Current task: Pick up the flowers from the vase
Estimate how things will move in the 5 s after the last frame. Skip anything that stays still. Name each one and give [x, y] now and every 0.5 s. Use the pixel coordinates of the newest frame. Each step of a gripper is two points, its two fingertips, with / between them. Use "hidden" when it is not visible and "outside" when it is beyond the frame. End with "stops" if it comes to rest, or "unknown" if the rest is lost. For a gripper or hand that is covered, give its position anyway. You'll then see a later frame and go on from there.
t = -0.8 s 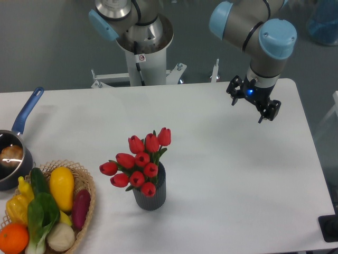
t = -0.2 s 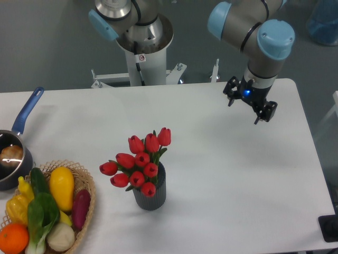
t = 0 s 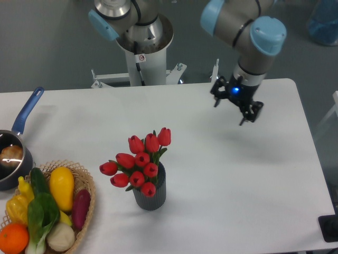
red tulip bouquet: [140, 164] [140, 164] [140, 164] [140, 164] [140, 164] [139, 163] [138, 161] [137, 159] [135, 150] [154, 132] [173, 113]
gripper: [242, 123]/[219, 107] [185, 119]/[164, 100] [149, 141]/[129, 116] [163, 151]/[141, 126] [174, 158]/[151, 133] [180, 170]/[156, 145] [165, 171]/[152, 156] [151, 158]/[151, 158] [149, 150]/[149, 150] [151, 132]/[151, 132] [185, 109]/[185, 109]

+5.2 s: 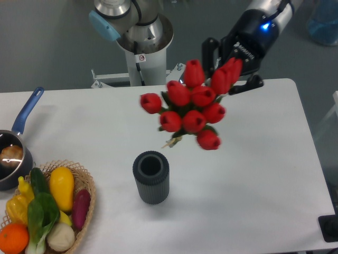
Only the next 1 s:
red tulip bouquet: [191, 106] [222, 123] [229, 137]
gripper: [206, 102]/[206, 102] [233, 111]/[233, 111] [239, 120]/[239, 120]

